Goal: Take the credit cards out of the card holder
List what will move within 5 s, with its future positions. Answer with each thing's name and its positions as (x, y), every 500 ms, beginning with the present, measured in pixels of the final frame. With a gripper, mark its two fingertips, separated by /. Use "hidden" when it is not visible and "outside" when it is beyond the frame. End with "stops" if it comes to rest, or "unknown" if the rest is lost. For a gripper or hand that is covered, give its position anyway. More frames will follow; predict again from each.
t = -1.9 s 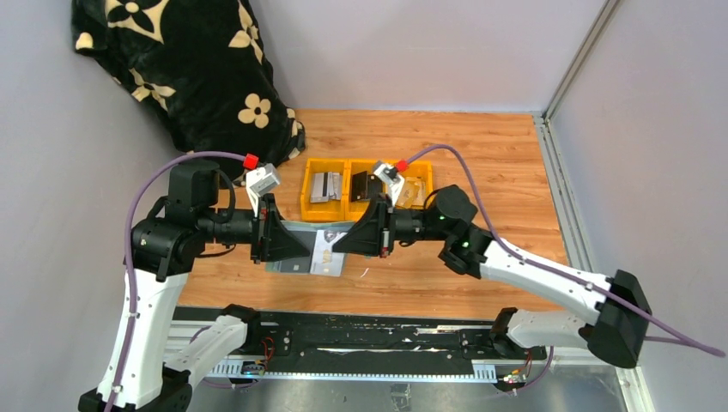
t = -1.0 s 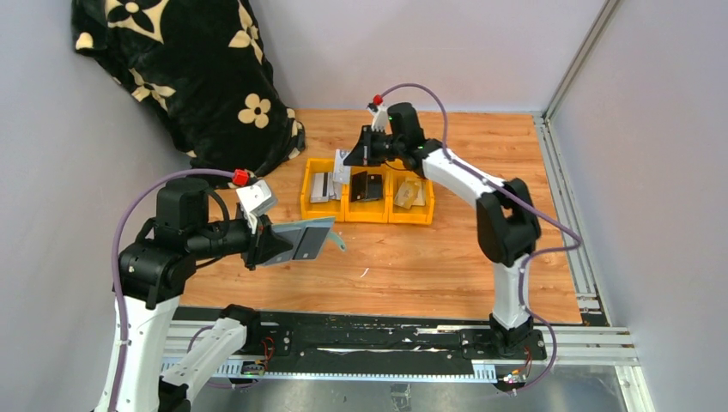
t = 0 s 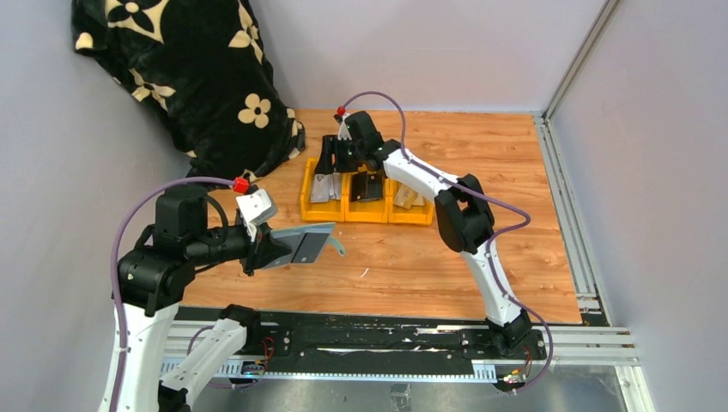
pale green card holder: (297, 245) (301, 252) (304, 261) (307, 263) (309, 261) (311, 255) (312, 251) (307, 251) (311, 228) (316, 212) (305, 217)
black credit card: (287, 248) (288, 255) (290, 262) (292, 263) (294, 260) (298, 254) (299, 250) hidden hidden hidden hidden
robot's left gripper: (292, 246)/(293, 249) (292, 252)/(293, 254) (294, 260)/(295, 263) (294, 263)/(295, 266) (294, 262)/(297, 275) (294, 260)/(295, 261) (293, 257)/(293, 257) (292, 247)/(298, 267) (301, 233)/(307, 250) (307, 237)/(307, 239) (295, 230)/(296, 232)
robot's right gripper: (315, 170)/(330, 169) (320, 149)/(333, 135) (308, 253)/(303, 226) (290, 261)/(290, 261) (308, 254)/(308, 254) (304, 251)/(301, 230) (298, 256)/(296, 244) (304, 250)/(304, 249) (314, 219)/(314, 217) (322, 213)/(322, 209) (301, 223)/(309, 197)

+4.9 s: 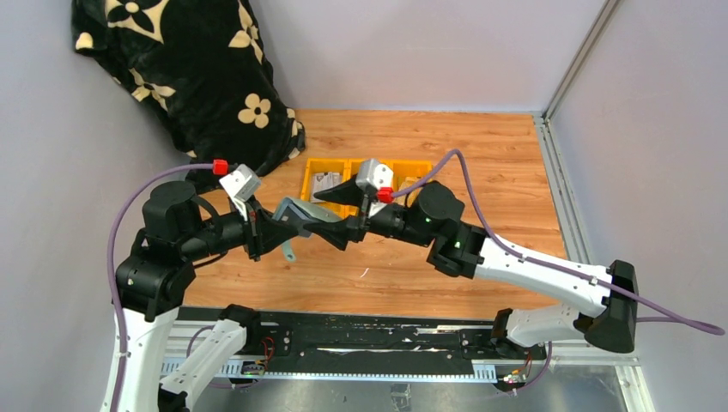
robot's left gripper: (297, 229)/(298, 230) (287, 236)/(289, 238) (288, 235)/(297, 251) (297, 237)/(302, 249) (301, 239)/(303, 247) (298, 221)/(302, 230) (299, 223)/(299, 224) (289, 211)/(291, 212) (298, 222)/(299, 223) (305, 228)/(305, 230) (302, 225)/(303, 227)
robot's right gripper: (303, 225)/(312, 197) (303, 219)/(304, 218) (306, 228)/(306, 226) (316, 222)/(316, 221) (317, 220)/(317, 219) (318, 223)/(318, 221) (318, 227)/(319, 219) (351, 204)/(357, 190) (305, 237)/(308, 225) (314, 241)/(314, 227) (307, 229)/(308, 223)

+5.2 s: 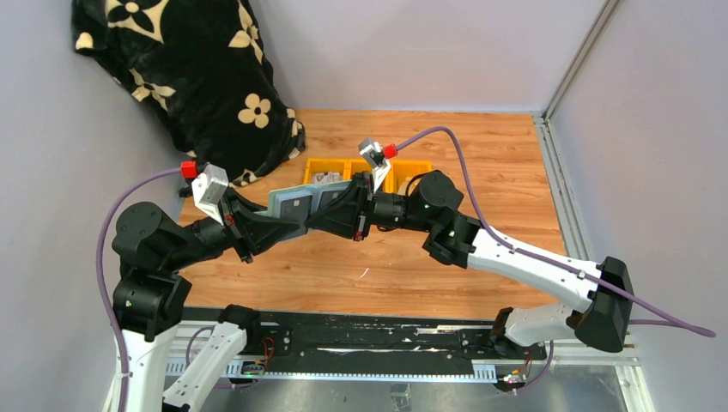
pale green card holder: (312, 209) (315, 214) (320, 224) (323, 229) (324, 230) (320, 228) (318, 228) (317, 231) (317, 231) (321, 233) (324, 234)
black credit card: (295, 215) (298, 220) (305, 229) (309, 233) (311, 234) (308, 232) (305, 233) (303, 237) (302, 239) (310, 240) (318, 240)
robot's left gripper: (301, 224)/(302, 226) (305, 227)/(306, 233) (309, 236)/(309, 239) (310, 240)/(310, 243) stops
robot's right gripper: (305, 222)/(305, 222) (306, 228)/(306, 228) (317, 237)/(317, 237) (322, 241)/(322, 241) (326, 242)/(326, 242) (325, 230)/(324, 220) (319, 223)/(319, 221) (317, 226)/(317, 226) (316, 228)/(316, 228) (327, 231)/(327, 231) (333, 232)/(333, 232)

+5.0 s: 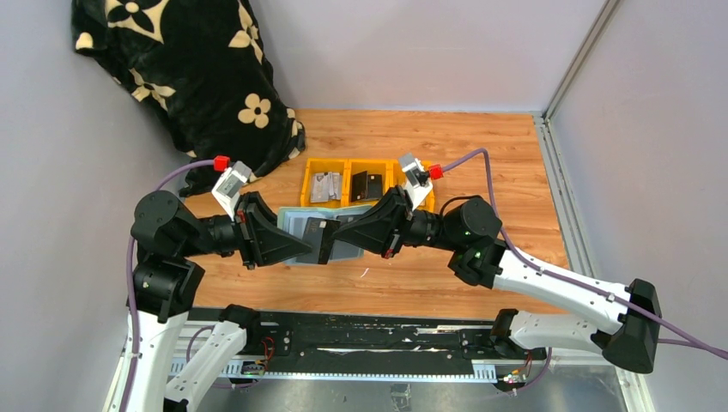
pale green card holder: (324, 234) (316, 230) (289, 197) (291, 206) (302, 220) (307, 229) (311, 232) stops
black credit card: (318, 240) (325, 235) (331, 220) (366, 177) (365, 180) (362, 184) stops
robot's left gripper: (312, 245)/(312, 249) (305, 238)/(306, 242) (283, 206)/(286, 208) (281, 214)/(284, 216) (291, 228)/(293, 231) (293, 237)/(295, 241) (296, 236)/(297, 240) stops
robot's right gripper: (333, 232)/(333, 232) (339, 226)/(339, 226) (343, 214)/(343, 214) (376, 169)/(376, 169) (368, 170)/(368, 170) (365, 162)/(380, 160) (368, 222)/(371, 194) (352, 244)/(351, 226) (352, 247)/(351, 237) (348, 251)/(346, 245) (351, 259)/(350, 256)

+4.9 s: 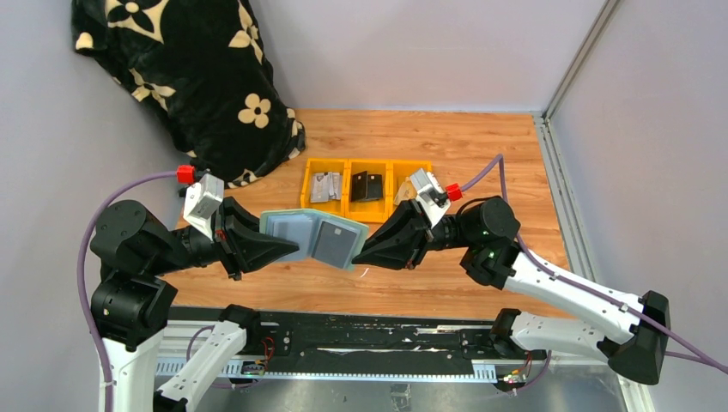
robot's left gripper: (298, 241)/(298, 245) (297, 239)/(298, 243) (298, 240)/(298, 244) (298, 240)/(298, 244) (298, 239)/(298, 243) (297, 238)/(298, 241) (297, 237)/(297, 241) (296, 237)/(297, 241) (296, 236)/(297, 240) (293, 240)/(295, 252) (294, 255)/(294, 264)
robot's right gripper: (352, 260)/(350, 256) (347, 255)/(343, 240) (344, 258)/(341, 243) (347, 255)/(346, 251) (343, 256)/(343, 255) (339, 234)/(341, 221) (302, 265)/(311, 234) (297, 251)/(311, 220) (304, 238)/(306, 234) (325, 242)/(326, 238) (327, 245)/(329, 241)

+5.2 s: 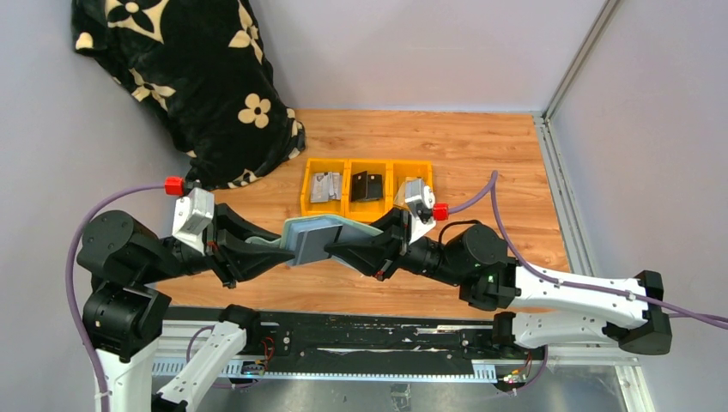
pale green card holder: (324, 240) (323, 245) (326, 247) (322, 242) (300, 217) (290, 210) (279, 203) (283, 202) (297, 204) (298, 207) (298, 211)
robot's left gripper: (294, 245)/(295, 254) (296, 246)/(296, 252) (295, 247)/(295, 253) (294, 248)/(294, 249) (278, 217)/(278, 217) (277, 214)/(277, 214) (274, 211)/(274, 211) (273, 211)/(273, 211) (272, 214)/(272, 215) (271, 217)/(272, 218) (271, 221)/(271, 222)
robot's right gripper: (326, 245)/(327, 241) (322, 250)/(323, 247) (326, 251)/(326, 249) (326, 253)/(326, 251) (323, 271)/(327, 234) (285, 248)/(299, 215) (265, 237)/(293, 206) (275, 224)/(292, 208) (287, 226)/(318, 200) (294, 232)/(324, 204) (303, 226)/(322, 207)

